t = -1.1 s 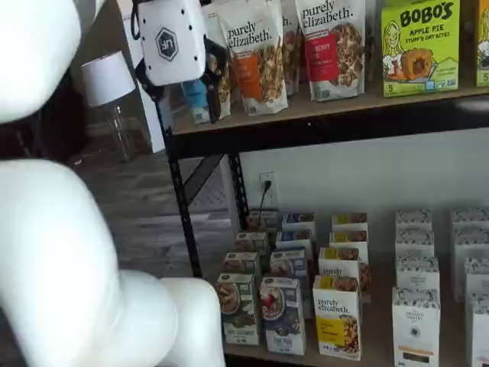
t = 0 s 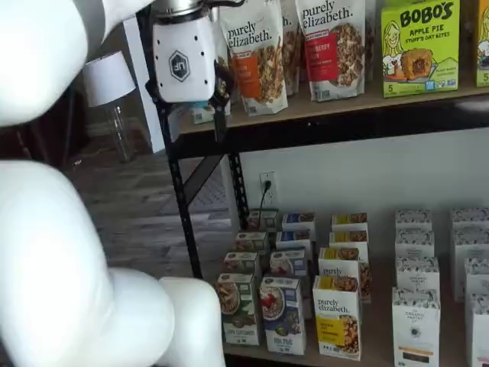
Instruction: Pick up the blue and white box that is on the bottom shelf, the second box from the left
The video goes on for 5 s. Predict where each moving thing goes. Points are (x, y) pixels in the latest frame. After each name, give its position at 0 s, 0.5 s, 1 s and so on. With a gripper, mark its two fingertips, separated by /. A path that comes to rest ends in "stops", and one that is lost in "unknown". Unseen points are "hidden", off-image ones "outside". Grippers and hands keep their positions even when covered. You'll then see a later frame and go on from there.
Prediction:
gripper: (175, 134)/(218, 134) (191, 152)/(231, 152) (200, 176)/(238, 176) (210, 204)/(246, 204) (215, 223)/(249, 224) (221, 239)/(254, 239) (227, 250)/(259, 250) (231, 256)/(262, 256) (236, 265)/(266, 265) (237, 269)/(266, 269) (237, 274)/(266, 274)

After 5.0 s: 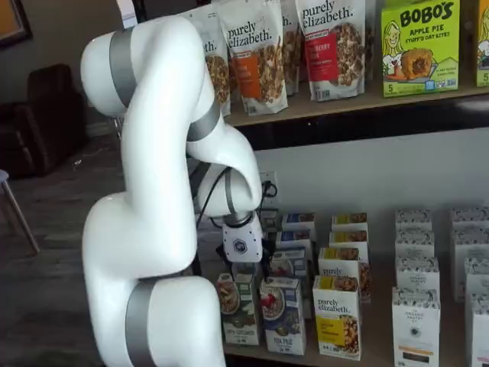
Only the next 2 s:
gripper: (237, 274)/(266, 274) (237, 278)/(266, 279) (242, 284)/(270, 285) (246, 286)/(274, 286) (252, 285)/(279, 284)

